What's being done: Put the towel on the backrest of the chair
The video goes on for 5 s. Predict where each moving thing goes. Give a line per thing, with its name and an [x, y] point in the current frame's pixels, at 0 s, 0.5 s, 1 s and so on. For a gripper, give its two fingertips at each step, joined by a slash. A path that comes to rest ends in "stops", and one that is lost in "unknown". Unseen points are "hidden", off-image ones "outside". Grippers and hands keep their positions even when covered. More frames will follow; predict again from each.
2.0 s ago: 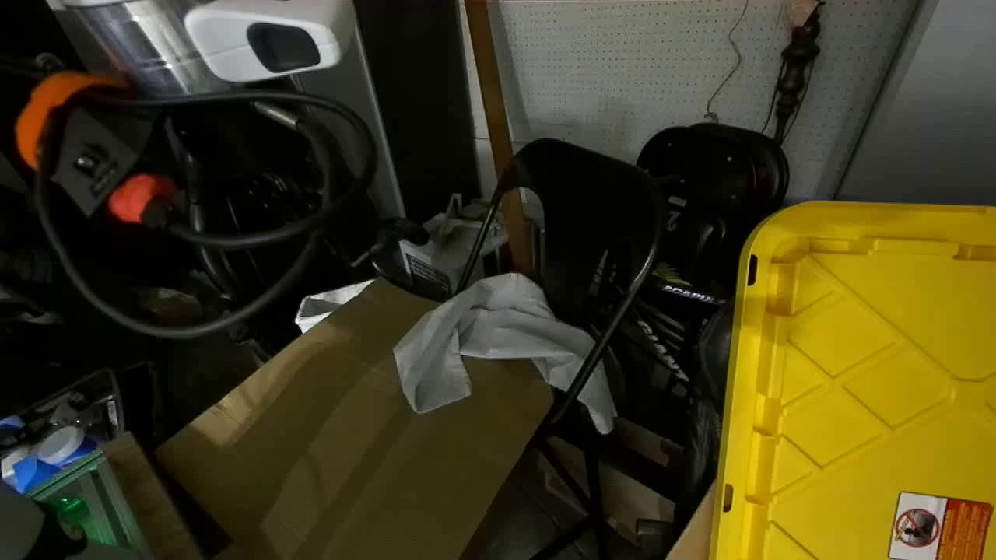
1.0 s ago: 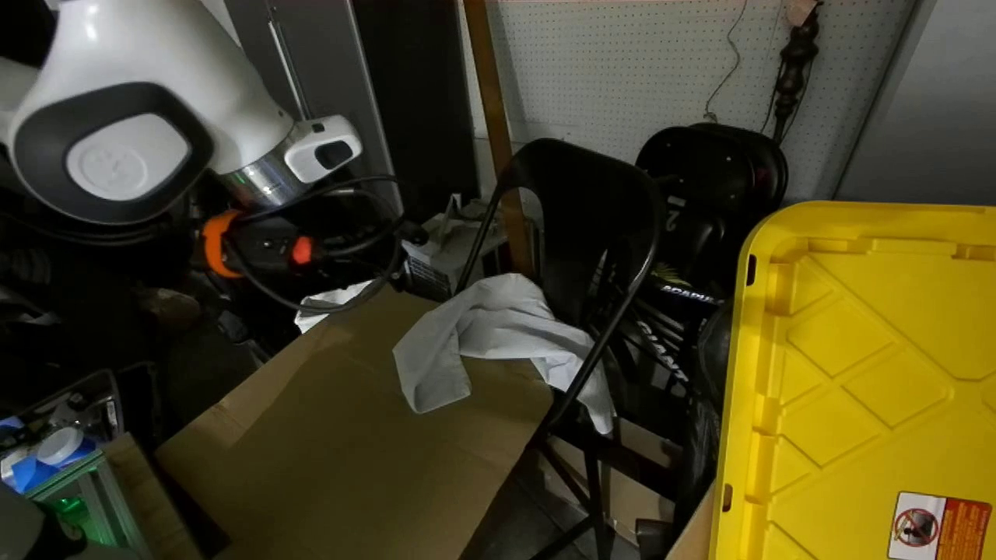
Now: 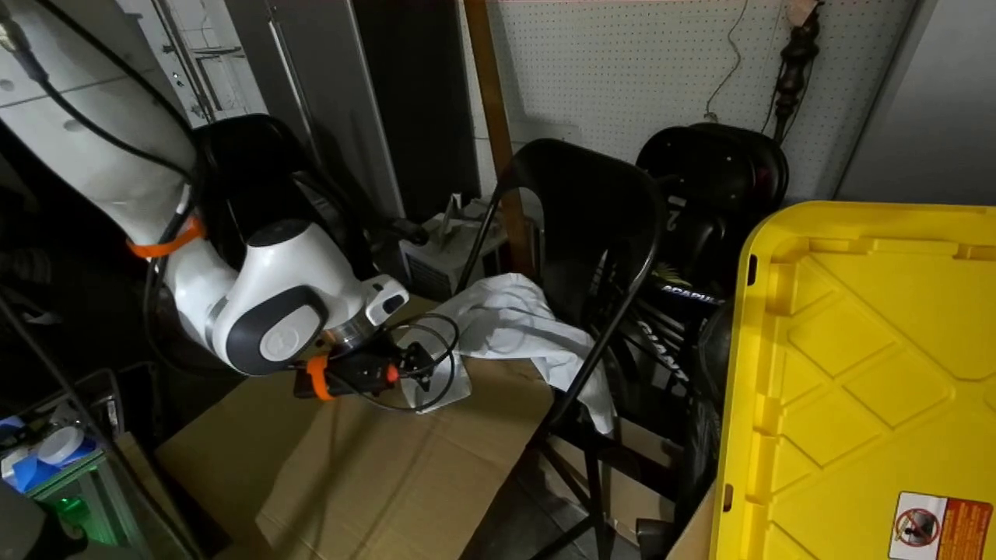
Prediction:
white towel: [501, 334] [501, 334] [501, 334] [501, 334] [501, 334] [501, 334] [501, 334] [501, 334] [488, 319] [473, 299] [459, 281]
gripper: [425, 387]/[380, 391] [427, 386]/[382, 390] [419, 389]/[375, 394] [411, 381]/[389, 385] [413, 377]/[397, 381] [431, 382]/[397, 388] [423, 391]/[396, 396] [412, 387]/[407, 388] [402, 355]/[401, 355] [378, 245]/[378, 245] [382, 151]/[381, 151]

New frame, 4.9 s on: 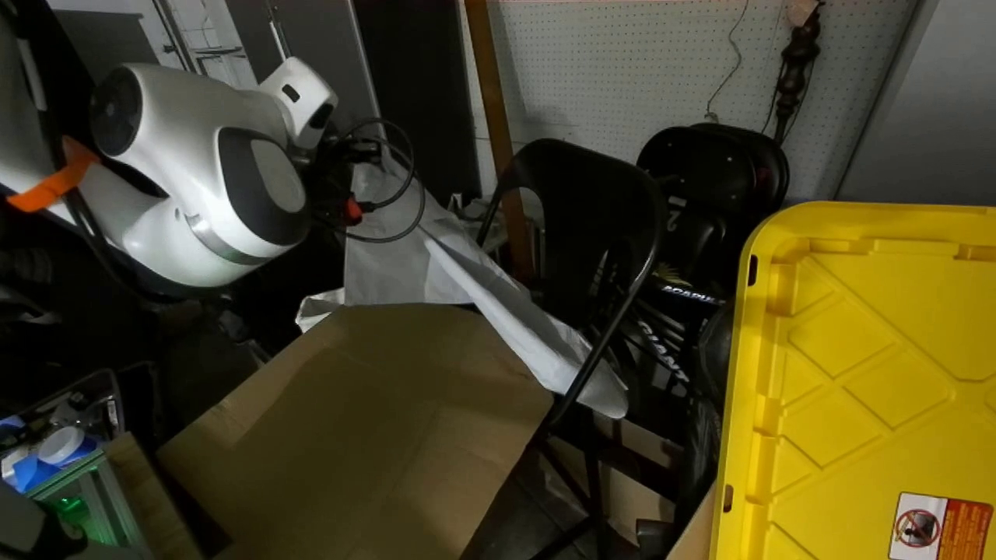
white towel: [459, 282] [460, 278] [477, 226] [505, 182] [534, 159] [579, 151] [638, 148] [688, 140] [743, 187] [799, 233] [772, 226]
gripper: [379, 156]/[378, 157] [386, 148]/[385, 148] [421, 75]/[420, 75] outside outside outside outside outside outside stops

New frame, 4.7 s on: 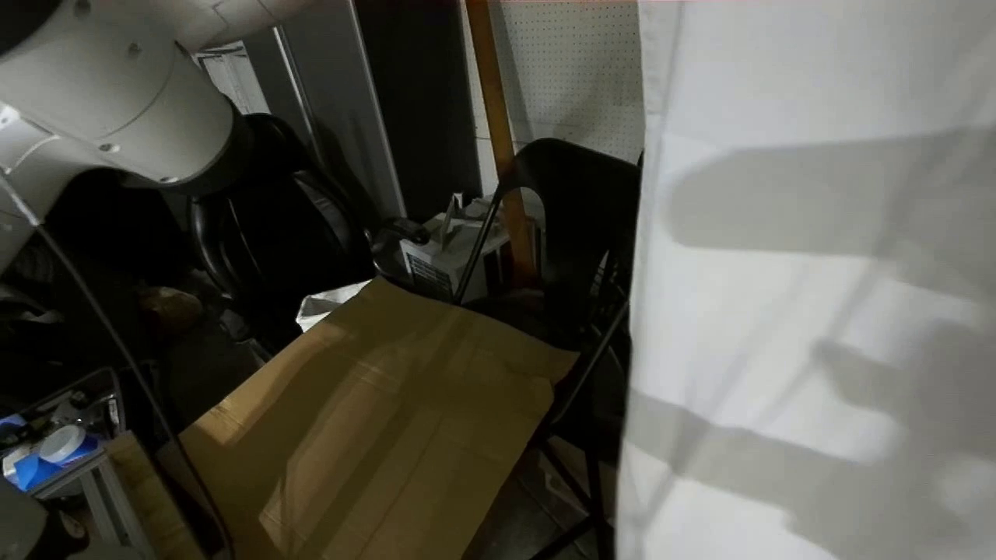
white towel: [817, 249] [750, 215] [756, 218] [730, 222] [669, 210] [720, 232] [710, 214] [662, 165] [705, 164] [703, 170] [688, 158]

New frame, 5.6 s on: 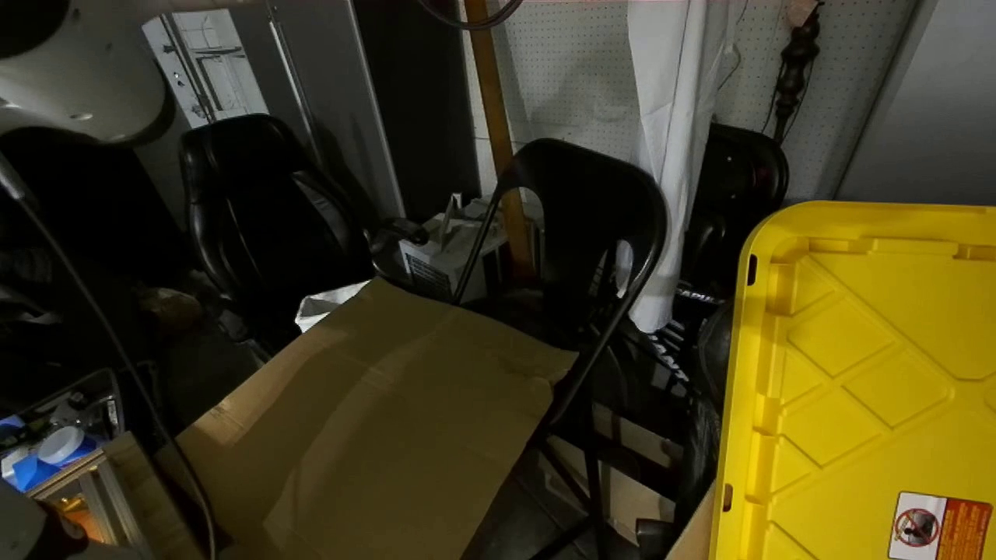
white towel: [671, 143] [650, 172] [643, 191] [635, 218] [617, 225] [594, 201] [559, 164] [580, 200] [597, 228] [593, 235] [586, 239]
gripper: outside outside outside [630, 14]/[629, 15] [585, 77]/[584, 78] [519, 17]/[518, 18] [455, 19]/[454, 20] [521, 67]/[520, 68] [534, 143]/[533, 144] [529, 156]/[528, 157] [509, 178]/[509, 179]

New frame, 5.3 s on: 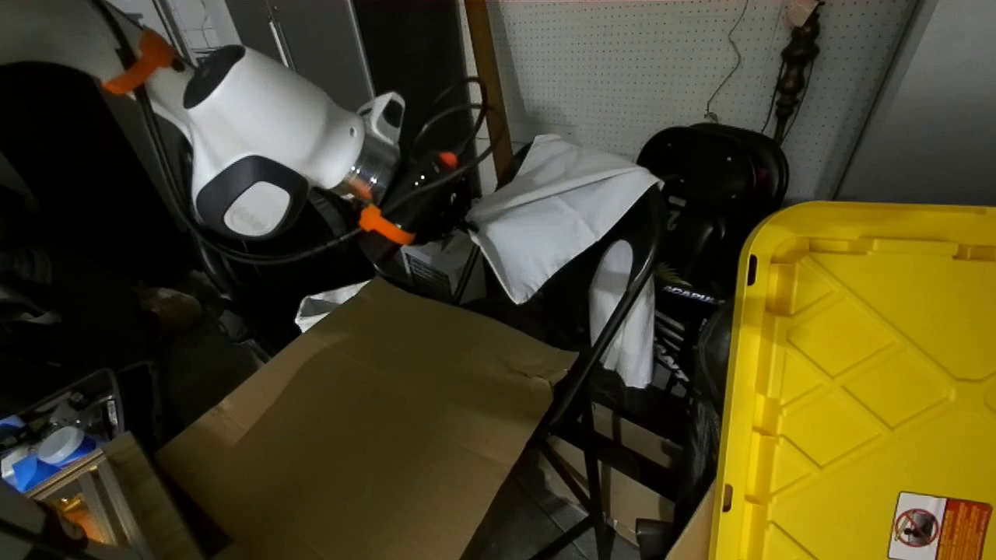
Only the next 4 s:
white towel: [582, 241] [564, 243] [559, 243] [562, 246] [573, 258] [589, 252] stops
gripper: [476, 229]/[476, 230] [443, 270]/[442, 271] [433, 277]/[432, 278] [435, 272]/[426, 281] [431, 296]/[397, 325] [377, 302]/[319, 325] [323, 254]/[248, 262] [382, 230]/[306, 231] [430, 315]/[362, 308]

